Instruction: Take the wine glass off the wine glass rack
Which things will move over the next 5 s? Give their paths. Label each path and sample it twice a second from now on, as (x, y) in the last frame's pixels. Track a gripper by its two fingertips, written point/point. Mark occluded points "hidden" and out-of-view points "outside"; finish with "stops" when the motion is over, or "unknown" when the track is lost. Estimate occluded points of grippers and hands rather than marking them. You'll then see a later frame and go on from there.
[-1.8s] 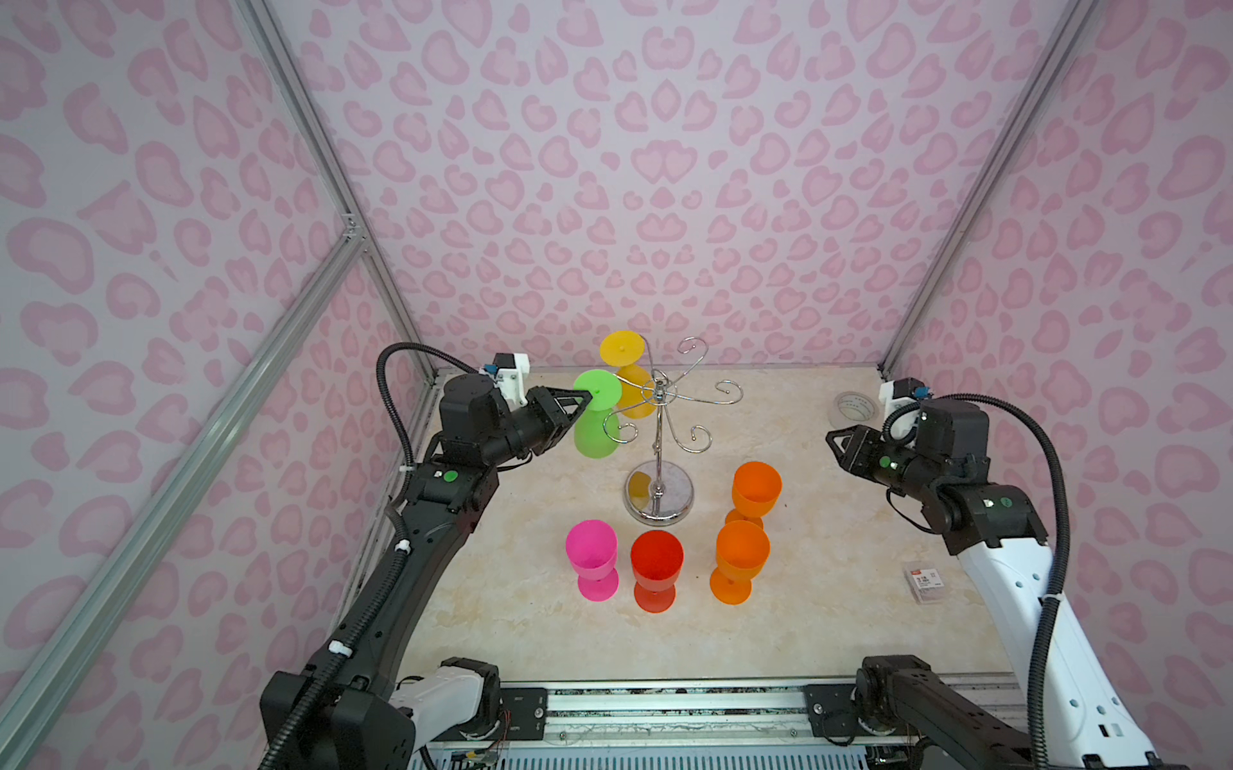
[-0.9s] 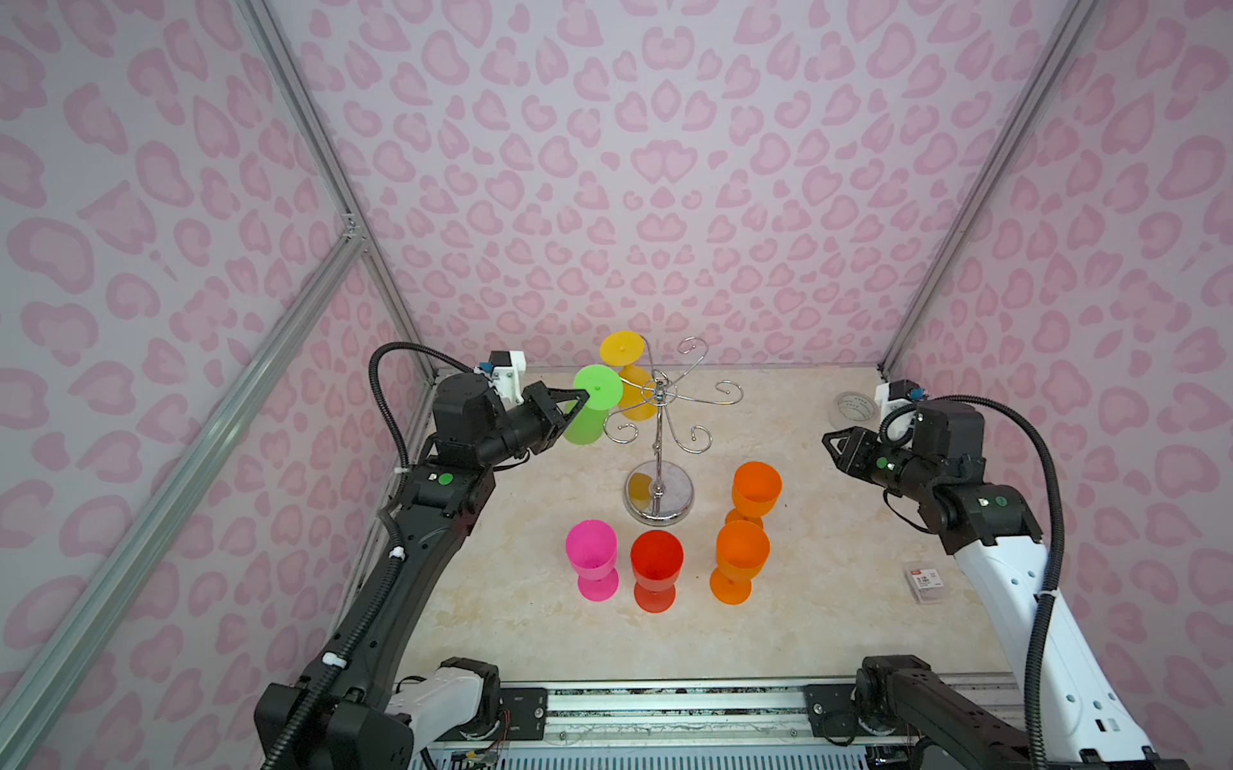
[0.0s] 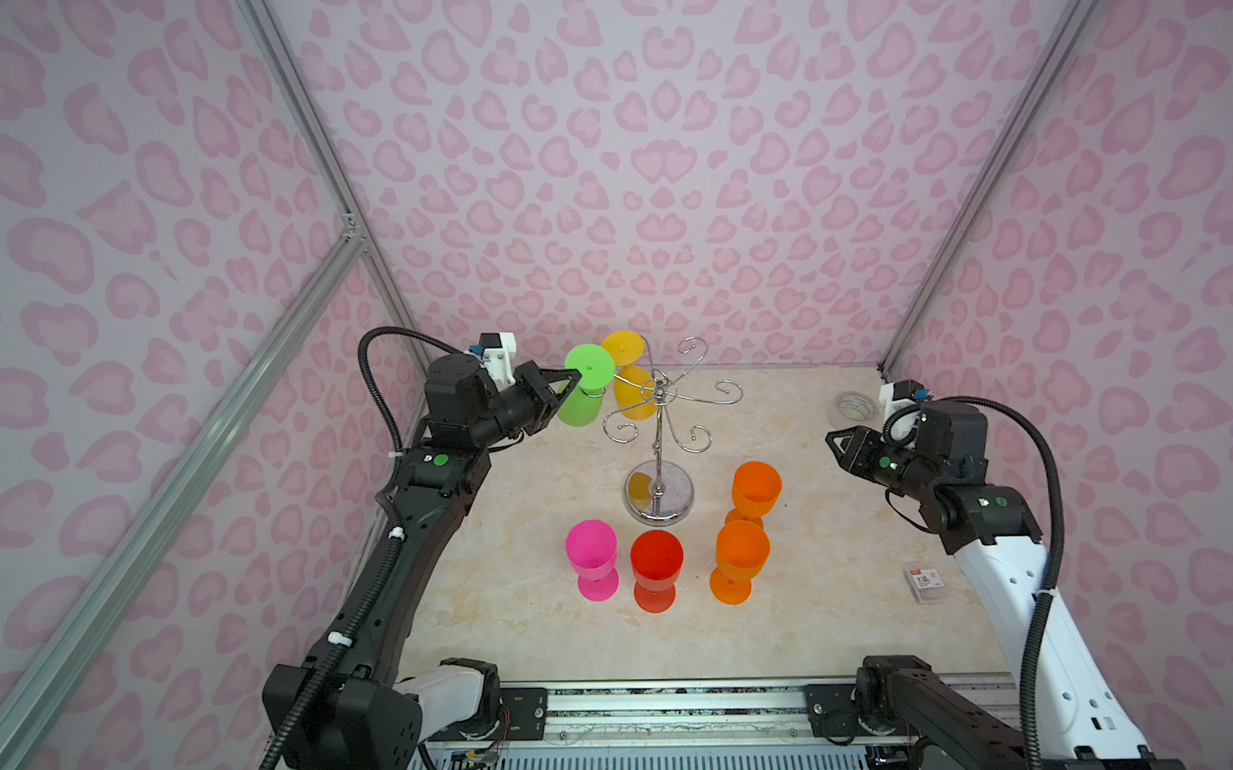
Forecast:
green wine glass: (584, 389) (600, 393) (603, 408) (583, 418) (544, 388) (574, 325) (659, 310) (700, 312) (707, 310) (711, 312) (727, 314)
robot's left gripper: (578, 375)/(579, 374) (601, 375)/(601, 373) (600, 393)/(601, 392) (579, 414)/(580, 413) (529, 390)/(529, 389) (557, 328)/(557, 327) (626, 316)/(625, 315) (648, 315)/(647, 314) (648, 311)/(647, 310) (644, 302)/(642, 301) (660, 314)/(645, 304)
robot's right gripper: (828, 437)/(840, 442) (830, 436)/(842, 441) (828, 438)/(840, 443) (827, 437)/(840, 442) (820, 410)/(831, 415) (777, 374)/(785, 376) (748, 326)/(746, 329) (759, 316)/(749, 316) (754, 319)/(745, 318) (754, 322)/(751, 321) (769, 323)/(768, 323)

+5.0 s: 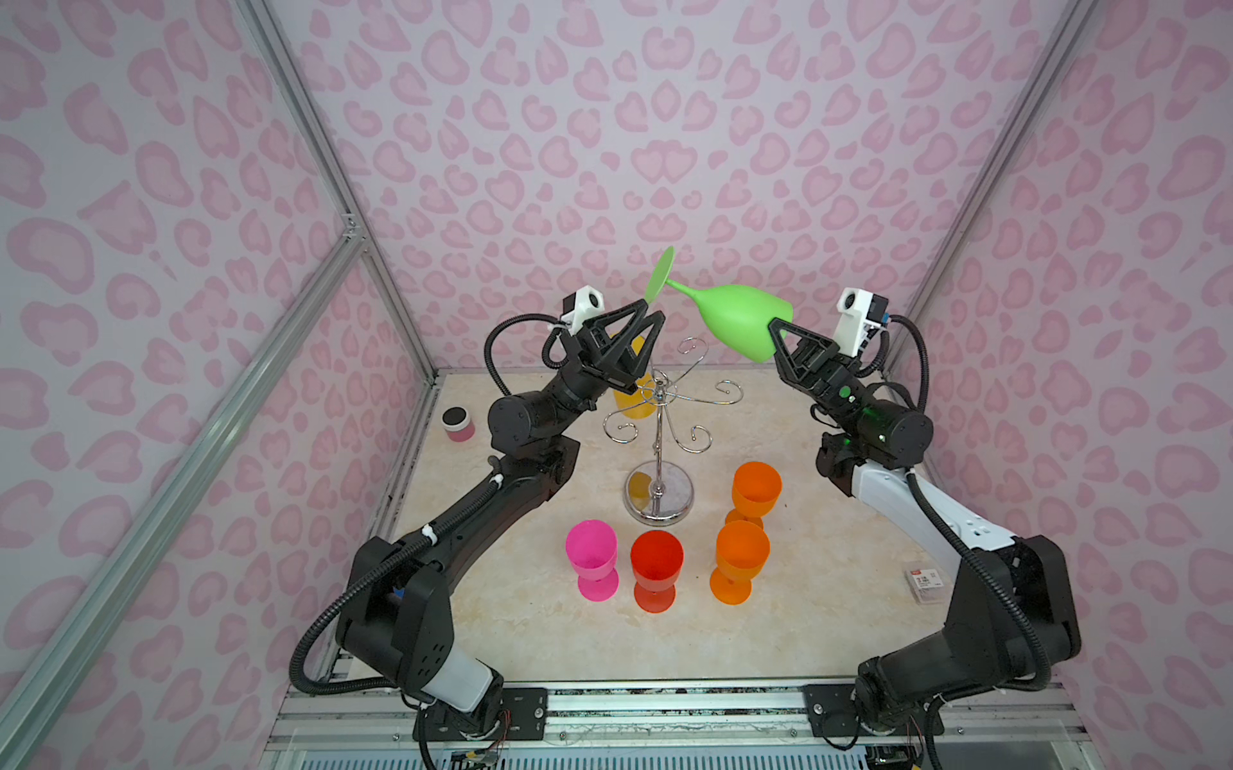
green wine glass: (728, 314) (788, 302) (800, 356) (796, 427) (786, 435) (776, 438) (772, 440) (768, 445) stops
robot's left gripper: (661, 315)/(646, 305) (690, 337)/(663, 320) (673, 335)/(665, 334) (637, 350)/(652, 353) (632, 354)/(649, 358) (633, 356)/(650, 358) (633, 356)/(650, 358) (627, 357)/(644, 359) (575, 338)/(589, 331) (563, 323)/(571, 308) (594, 343)/(602, 330)
robot's right gripper: (772, 322)/(772, 322) (825, 307)/(824, 307) (859, 357)/(859, 357) (790, 413)/(790, 413) (763, 438)/(763, 438) (752, 446)/(753, 446) (746, 447)/(750, 446) (747, 438)/(756, 436) (787, 423)/(798, 423) (827, 402)/(839, 404) (827, 402)/(839, 405)

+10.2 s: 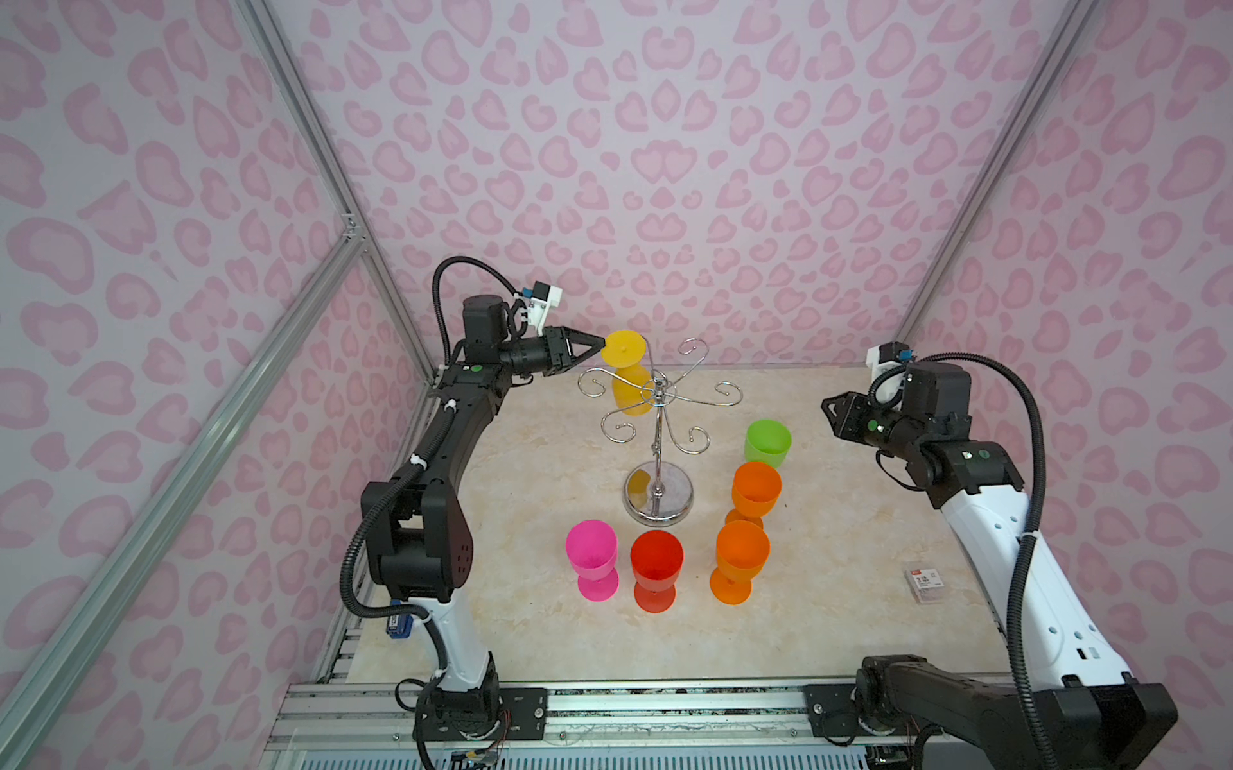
yellow wine glass: (630, 377) (630, 374) (628, 366) (624, 355) (628, 352) (634, 347) (635, 354) (630, 364) (604, 357) (606, 341) (631, 321)
robot's left gripper: (602, 346)/(606, 342) (609, 350)/(612, 347) (611, 348)/(612, 347) (611, 345)/(612, 345) (611, 334)/(611, 334) (621, 330)/(622, 330) (622, 340)/(622, 340) (613, 348)/(613, 347) (587, 343)/(587, 343) (546, 323)/(546, 323) (544, 310)/(544, 310)
robot's right gripper: (823, 403)/(833, 406) (822, 403)/(832, 406) (822, 403)/(832, 406) (822, 404)/(832, 407) (822, 405)/(832, 409) (823, 407)/(834, 410) (823, 407)/(833, 410) (822, 407)/(832, 410) (822, 409)/(832, 412) (822, 407)/(832, 410) (810, 373)/(818, 375)

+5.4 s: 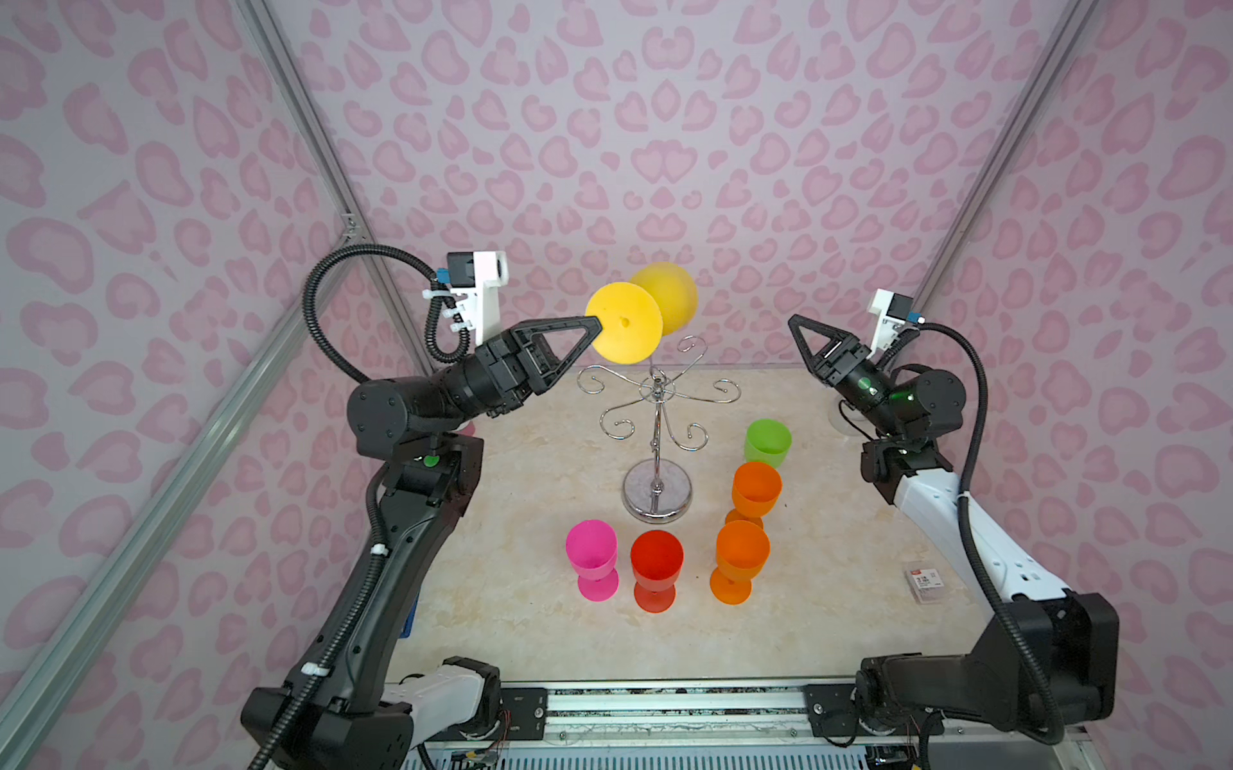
yellow wine glass: (651, 306) (693, 312) (705, 310) (713, 310) (719, 313) (722, 315) (730, 308) (743, 286) (692, 304) (626, 333) (578, 389)
robot's left gripper: (599, 324)/(599, 324) (619, 320)/(618, 320) (634, 318)/(633, 318) (641, 315)/(639, 315) (650, 315)/(648, 315) (647, 304)/(645, 303) (655, 308)/(642, 303) (665, 334)/(636, 323) (636, 351)/(620, 363) (541, 372)/(560, 395) (499, 380)/(525, 402)
robot's right gripper: (792, 318)/(791, 320) (778, 312)/(768, 311) (774, 319)/(764, 317) (778, 322)/(767, 318) (768, 324)/(759, 320) (768, 327)/(764, 325) (771, 327)/(771, 327) (786, 301)/(786, 301) (726, 289)/(727, 289) (627, 347)/(628, 347) (583, 404)/(584, 403)

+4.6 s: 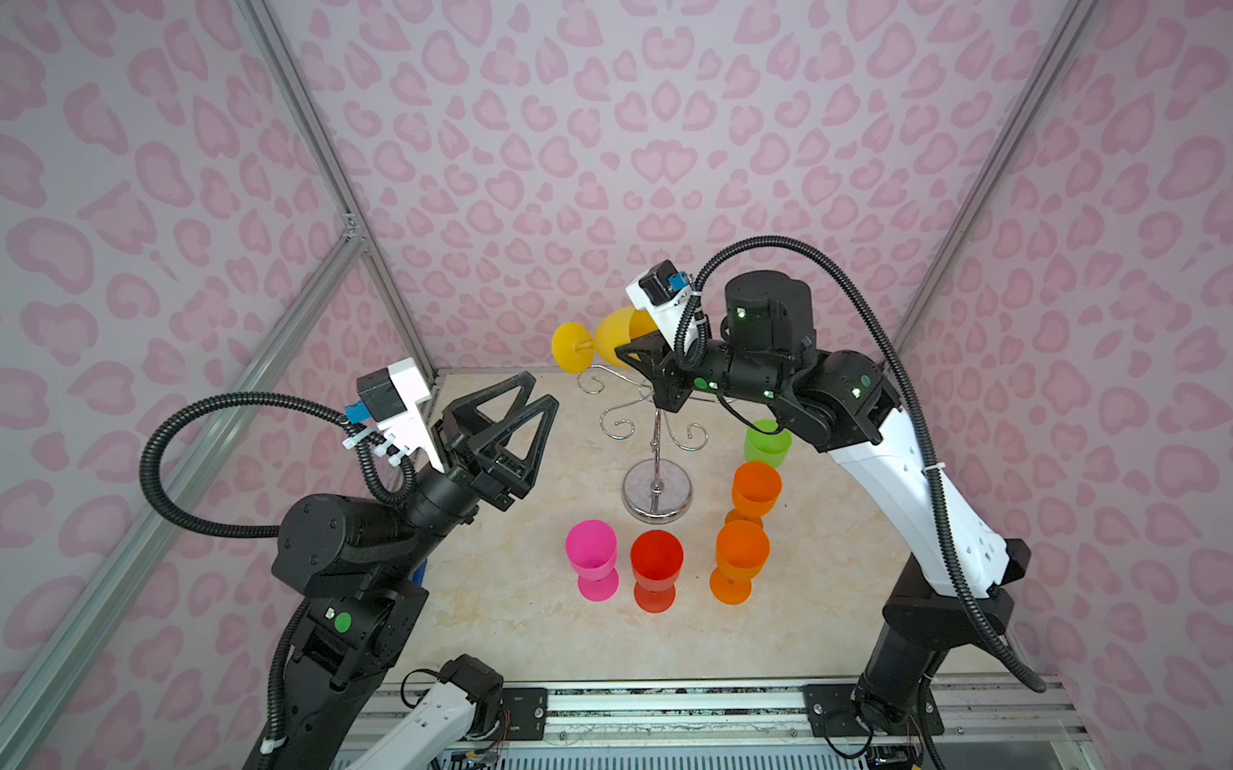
yellow wine glass: (613, 339) (574, 400) (560, 455) hidden hidden hidden hidden (581, 501) stops
robot's left gripper: (533, 375)/(554, 397) (498, 379)/(524, 400) (490, 384)/(515, 403) (481, 388)/(507, 404) (493, 387)/(518, 401) stops
robot's right gripper: (616, 353)/(617, 353) (577, 416)/(577, 415) (552, 470)/(552, 469) (549, 501)/(549, 501) (551, 509)/(551, 508) (557, 513)/(557, 512) (561, 508)/(561, 508) (563, 509)/(564, 507) (563, 510)/(566, 503) stops

